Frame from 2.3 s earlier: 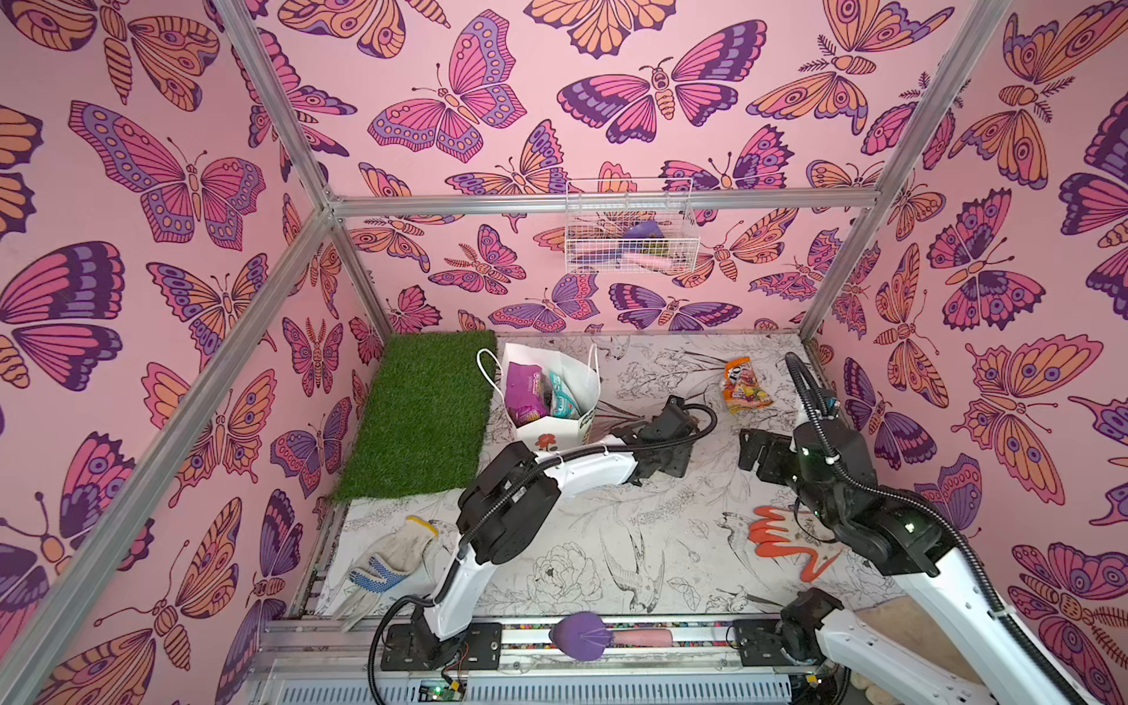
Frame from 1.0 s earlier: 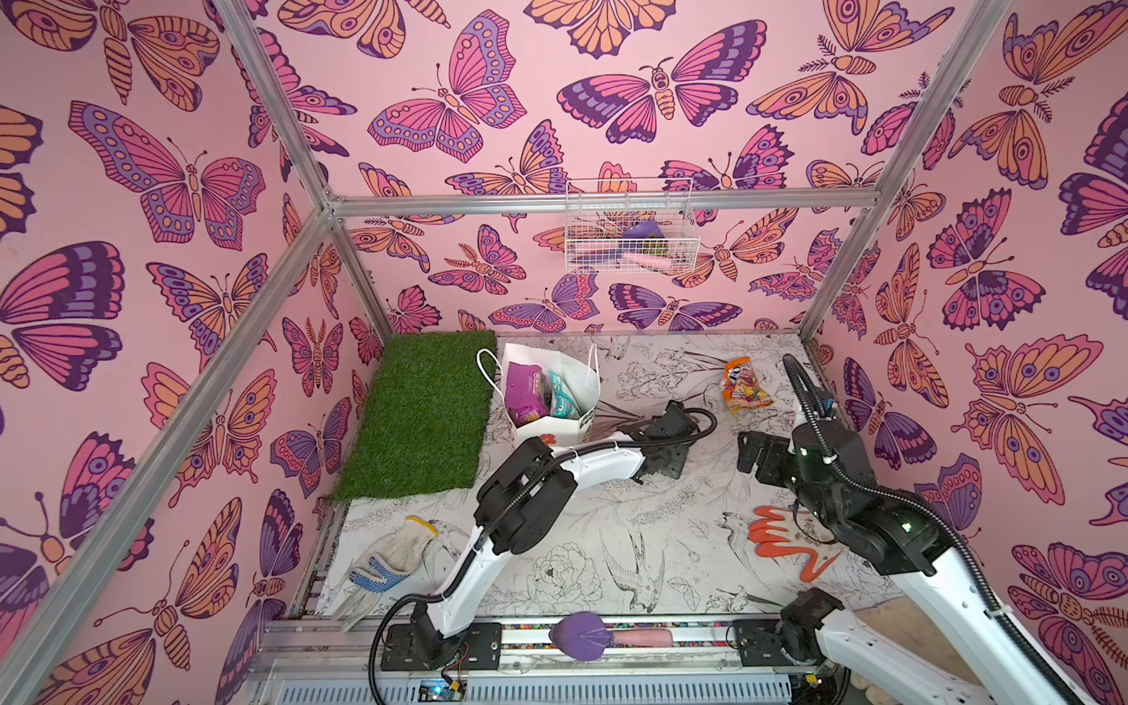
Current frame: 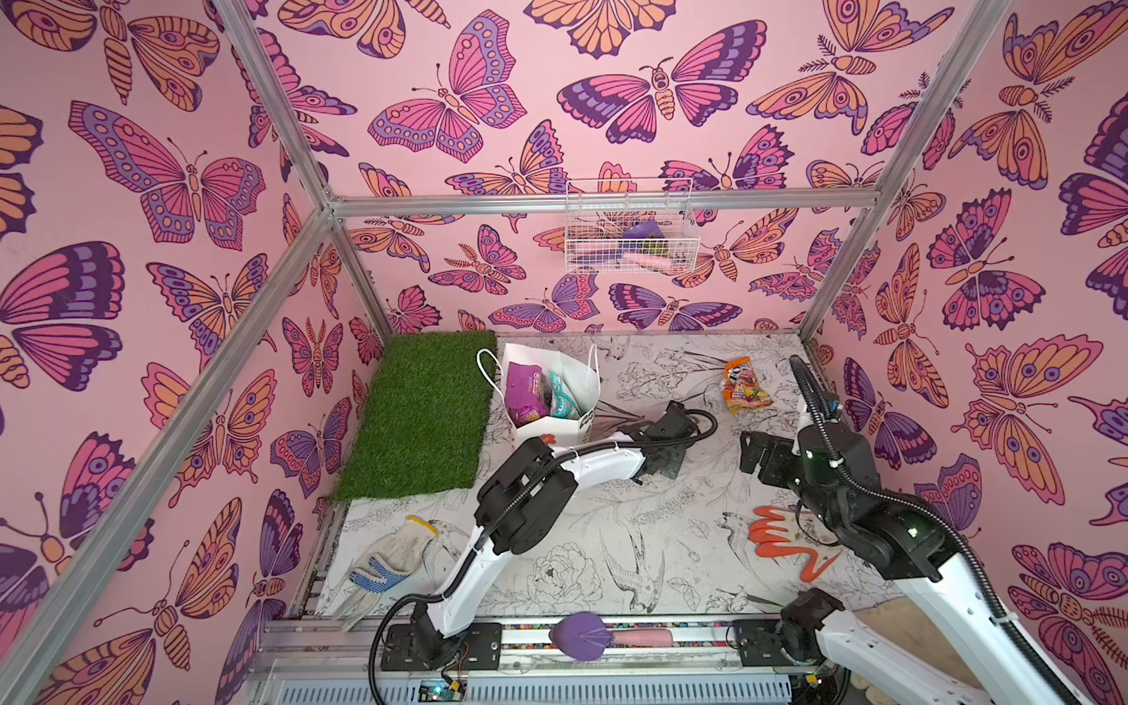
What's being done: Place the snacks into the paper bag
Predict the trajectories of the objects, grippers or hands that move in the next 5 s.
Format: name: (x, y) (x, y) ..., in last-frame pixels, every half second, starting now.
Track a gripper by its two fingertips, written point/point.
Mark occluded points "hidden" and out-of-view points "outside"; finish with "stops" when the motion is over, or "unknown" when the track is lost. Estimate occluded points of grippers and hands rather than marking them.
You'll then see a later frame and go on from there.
dark candy packet: hidden hidden hidden hidden hidden (696, 386) (680, 368) (657, 361) (628, 355) (601, 351) (581, 351)
robot's left gripper: (664, 455)/(669, 457) (668, 449)/(673, 451) (676, 435)/(681, 437) (679, 428)/(684, 430) (683, 415)/(688, 418) (681, 408)/(686, 411) (670, 397)/(676, 400) (649, 390)/(655, 393) (623, 386)/(629, 389) (594, 378)/(600, 379) (577, 375)/(582, 377)
robot's right gripper: (742, 435)/(795, 446) (745, 435)/(797, 447) (745, 439)/(798, 451) (745, 438)/(797, 451) (745, 439)/(797, 451) (741, 439)/(793, 452) (735, 443)/(787, 454) (732, 443)/(783, 455) (728, 444)/(778, 456) stops

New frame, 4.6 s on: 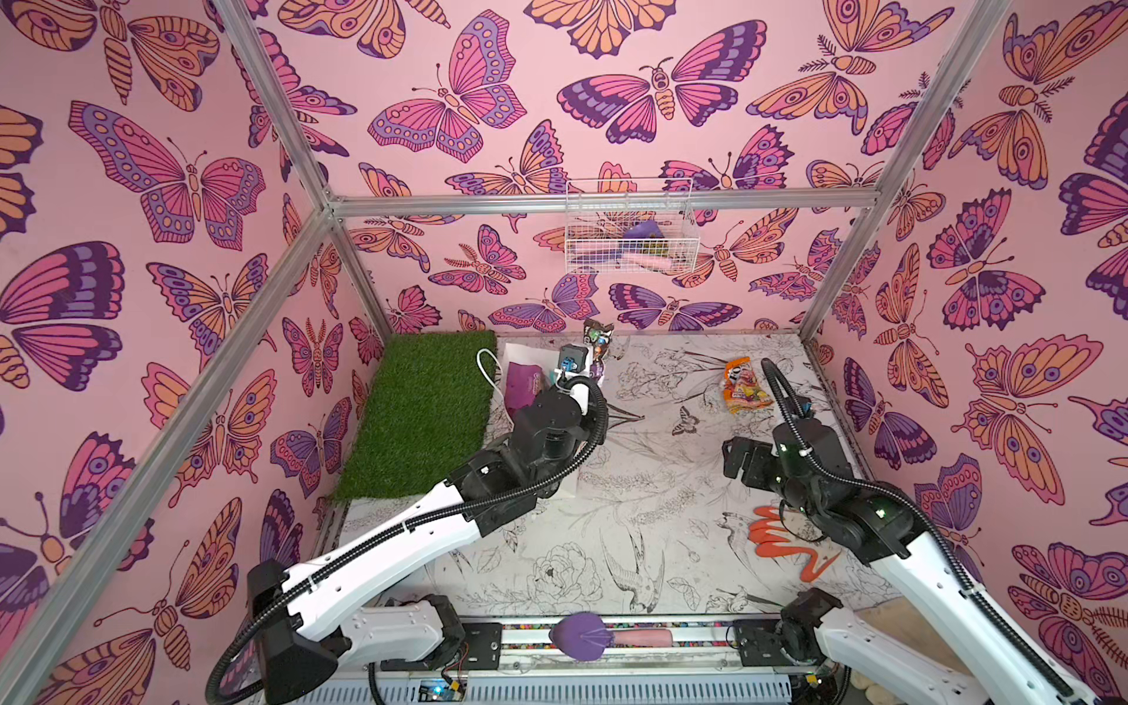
dark candy packet: (596, 351) (577, 351) (563, 352) (557, 354) hidden (573, 404) stops
robot's left gripper: (591, 377)/(597, 379) (574, 376)/(580, 377) (562, 380)/(568, 381) (558, 382)/(564, 383) (549, 383)/(565, 384) (539, 384)/(564, 387) (525, 398)/(556, 403) (505, 427)/(535, 431) (494, 459)/(523, 461) (489, 474)/(517, 475) (489, 485)/(517, 487)
robot's right gripper: (724, 445)/(774, 456) (722, 445)/(772, 456) (719, 445)/(768, 456) (718, 445)/(767, 456) (717, 445)/(766, 456) (713, 446)/(762, 456) (711, 435)/(762, 443) (719, 422)/(769, 432) (728, 407)/(776, 419) (726, 400)/(772, 412) (724, 390)/(766, 400)

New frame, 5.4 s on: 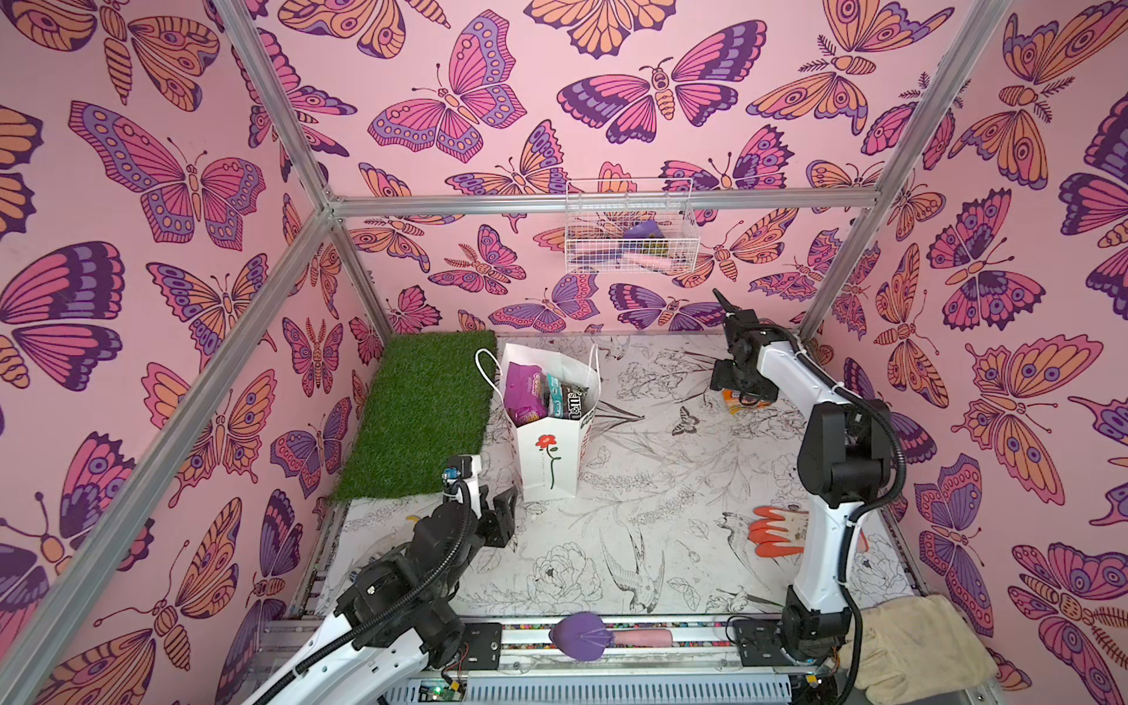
orange snack packet: (745, 384) (745, 384) (745, 384) (745, 387) (743, 387) (741, 376) (735, 362) (724, 350) (707, 344) (683, 340) (656, 336)
robot's right gripper: (722, 387)/(763, 395) (723, 391)/(758, 397) (721, 398)/(750, 402) (730, 401)/(740, 402) (729, 402)/(736, 403) (730, 392)/(737, 394) (724, 381)/(731, 383) (720, 367)/(726, 369) (703, 367)/(709, 368) (678, 359)/(684, 360) (652, 359)/(658, 359)

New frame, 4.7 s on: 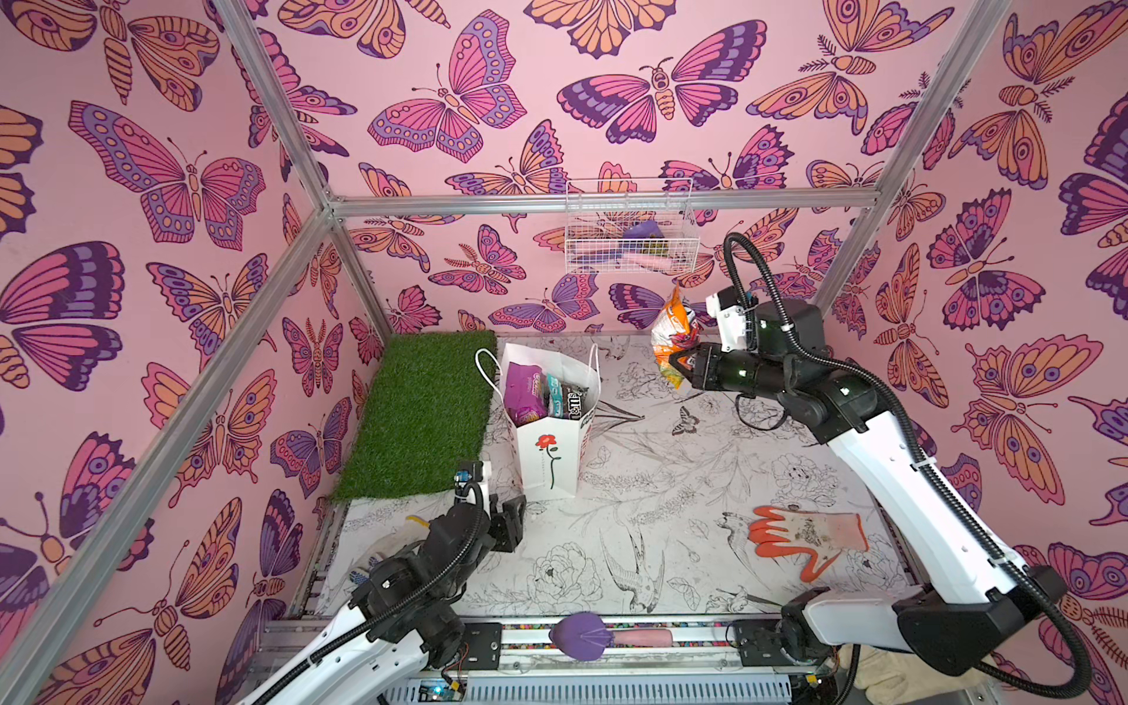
orange snack packet: (673, 338) (645, 335) (617, 337) (587, 355) (562, 396) (557, 407) stops
robot's left gripper: (497, 497)/(524, 498) (499, 498)/(526, 499) (501, 499)/(528, 500) (505, 501)/(532, 503) (512, 500)/(538, 503) (514, 499)/(541, 502) (514, 500)/(541, 503) (515, 500)/(542, 504) (514, 499)/(541, 503) (505, 463)/(538, 469) (492, 398)/(537, 403)
robot's right gripper: (670, 358)/(676, 359) (641, 359)/(646, 359) (616, 364)/(621, 363) (588, 374)/(594, 372) (574, 373)/(579, 371) (565, 376)/(571, 374) (554, 384)/(569, 377) (554, 408)/(567, 401) (547, 408)/(560, 400) (560, 386)/(590, 369) (592, 384)/(630, 372)

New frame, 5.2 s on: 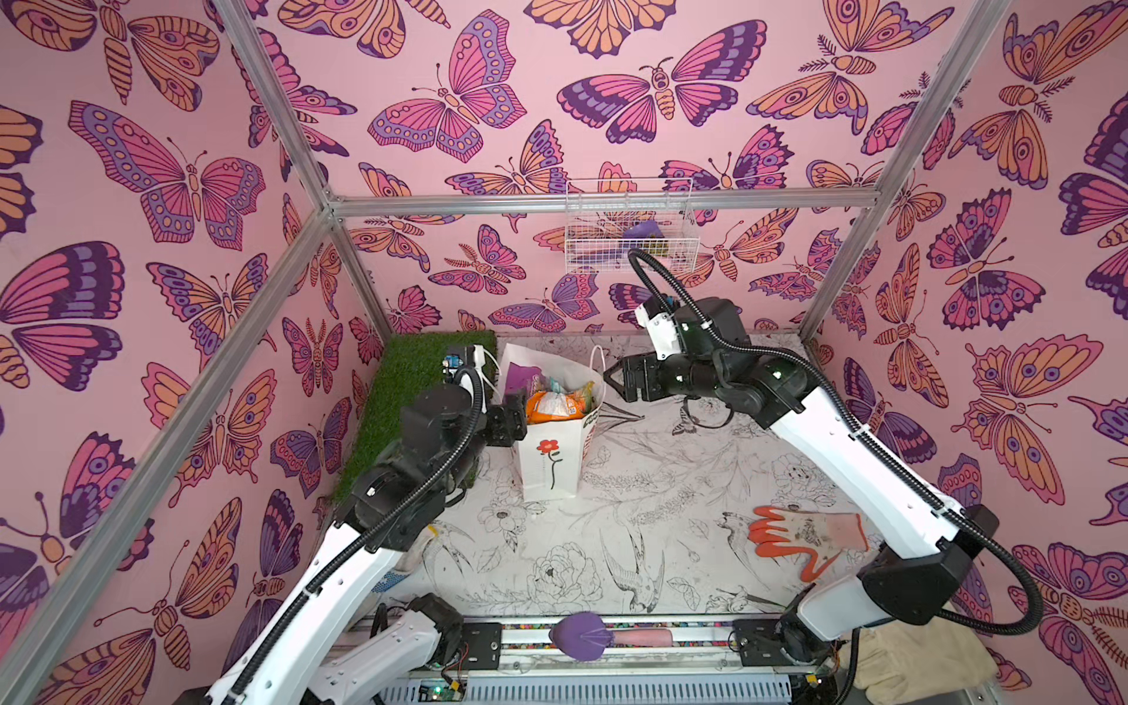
white paper bag with a red flower: (550, 419) (550, 419) (554, 422) (567, 427) (572, 423) (576, 416) (593, 416) (600, 419) (605, 419) stops
dark candy packet: hidden hidden hidden hidden hidden (598, 402) (612, 418) (627, 419) (633, 419) stops
orange snack packet: (553, 407) (553, 407) (558, 407) (572, 408) (576, 416) hidden hidden hidden hidden hidden hidden
robot's left gripper: (483, 390)/(526, 391) (470, 380)/(505, 374) (506, 358)/(508, 357) (523, 359)/(525, 359) (556, 366)/(557, 366) (569, 366)/(570, 366) (574, 364)/(575, 364) (570, 361)/(580, 361) (548, 351)/(575, 353) (530, 358)/(560, 361) (517, 370)/(549, 373)
robot's right gripper: (604, 376)/(641, 368) (593, 369)/(621, 367) (589, 359)/(590, 359) (594, 360)/(594, 360) (595, 370)/(596, 370) (589, 371)/(590, 371) (594, 369)/(595, 369) (602, 366)/(610, 366) (617, 366)/(646, 363) (637, 382)/(675, 375) (660, 389)/(702, 382)

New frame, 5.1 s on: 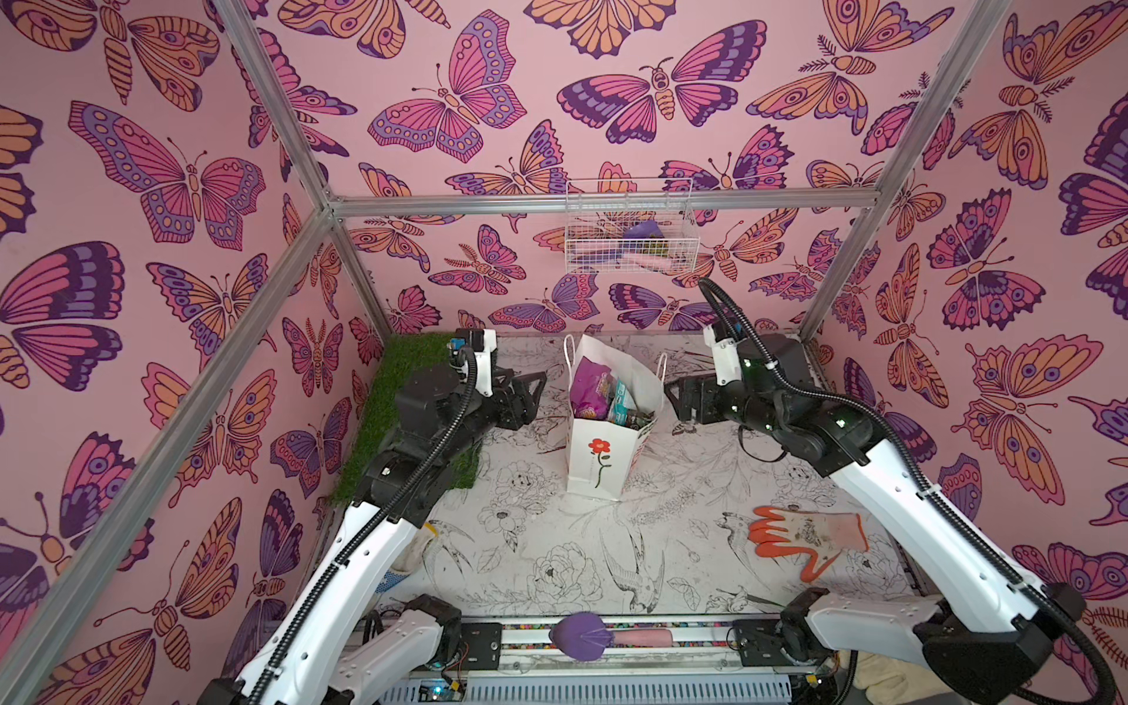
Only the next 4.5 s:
robot's left gripper: (514, 373)/(546, 376) (487, 394)/(522, 395) (467, 422)/(503, 422) (448, 447)/(483, 444) (434, 460)/(468, 455) (430, 470)/(463, 466) (432, 486)/(465, 483) (436, 483)/(469, 481) (429, 480)/(461, 476) (430, 476)/(460, 471)
robot's right gripper: (665, 387)/(709, 382) (700, 387)/(748, 388) (721, 415)/(774, 417) (752, 434)/(804, 442) (748, 452)/(802, 458) (741, 462)/(794, 465) (738, 466)/(790, 468) (740, 460)/(791, 465) (744, 451)/(795, 459) (743, 441)/(793, 449)

